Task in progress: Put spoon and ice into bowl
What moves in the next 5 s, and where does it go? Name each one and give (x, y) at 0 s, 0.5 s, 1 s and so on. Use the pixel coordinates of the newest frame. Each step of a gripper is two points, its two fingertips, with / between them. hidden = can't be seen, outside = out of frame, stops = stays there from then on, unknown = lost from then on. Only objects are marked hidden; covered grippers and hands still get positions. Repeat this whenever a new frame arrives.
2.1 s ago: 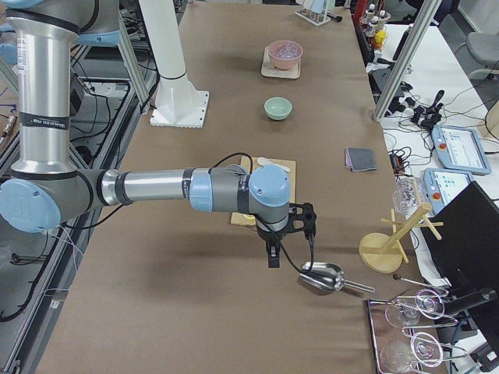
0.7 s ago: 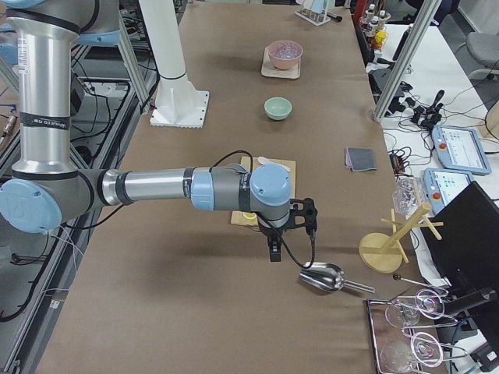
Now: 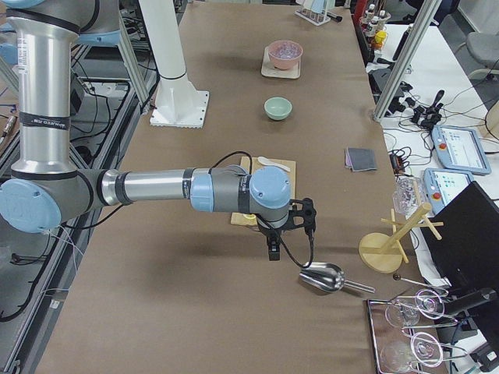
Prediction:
white spoon: (271, 164) (271, 164) (271, 164) (271, 164) (271, 164) (271, 164) (271, 164) (271, 164) (271, 164) (272, 162) (274, 147)
robot's left gripper: outside outside outside (278, 0)/(275, 2) (284, 10)/(282, 12) (287, 19)/(287, 21) (288, 27)/(287, 30) (288, 28)/(288, 32) (288, 28)/(288, 32) (288, 29)/(288, 33) (286, 38)/(286, 43)
robot's right gripper: (273, 224)/(274, 253) (273, 222)/(275, 251) (273, 219)/(278, 246) (280, 205)/(282, 231) (288, 178)/(288, 201) (290, 158)/(288, 178) (286, 154)/(284, 171) (281, 158)/(278, 173) (280, 162)/(278, 173) (279, 164)/(278, 167) (281, 149)/(280, 152)

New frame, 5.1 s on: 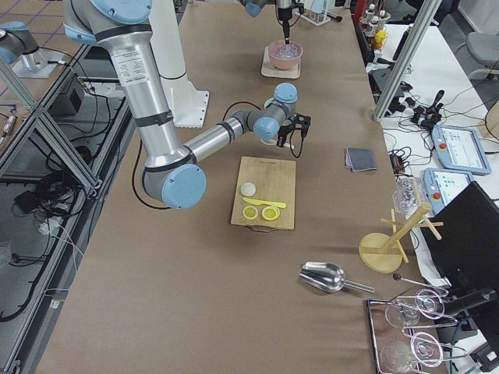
white spoon: (274, 143) (278, 128) (281, 113) (283, 106) (282, 109) stops
clear ice cube: (287, 51) hidden hidden hidden hidden hidden hidden (288, 54) (285, 70) (281, 86) (278, 103)
robot's left gripper: (286, 39)/(286, 45) (287, 41)/(286, 47) (288, 44)/(286, 51) (288, 44)/(286, 50) (288, 45)/(286, 50) (288, 47)/(286, 50) (288, 46)/(287, 49) (290, 51)/(289, 54) (285, 72)/(284, 74) (281, 89)/(281, 91) (281, 84)/(278, 91)
robot's right gripper: (283, 143)/(282, 146) (286, 116)/(285, 119) (290, 105)/(289, 107) (291, 104)/(289, 106) (293, 105)/(291, 108) (295, 100)/(289, 109) (294, 94)/(285, 108) (290, 109)/(282, 126) (288, 133)/(282, 151) (284, 160)/(280, 180) (281, 172)/(278, 194)

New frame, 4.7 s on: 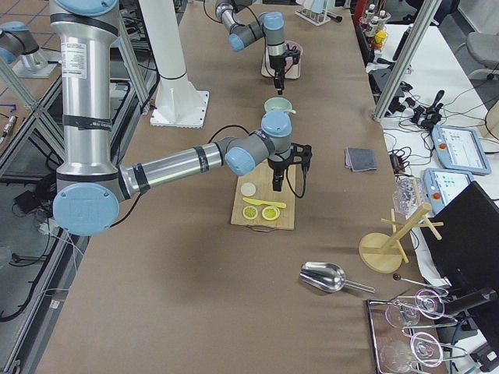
clear ice cube: (280, 93) (276, 110) stops
robot's left gripper: (281, 91)/(280, 94) (282, 70)/(277, 79) (289, 35)/(283, 45) (286, 4)/(280, 12) outside/(273, 4) outside/(271, 2) outside stops
robot's right gripper: (282, 167)/(279, 188) (279, 177)/(277, 199) (272, 202)/(273, 225) (272, 219)/(276, 244) (277, 220)/(280, 245) (277, 218)/(280, 244) (278, 213)/(280, 240) (275, 213)/(276, 239) stops

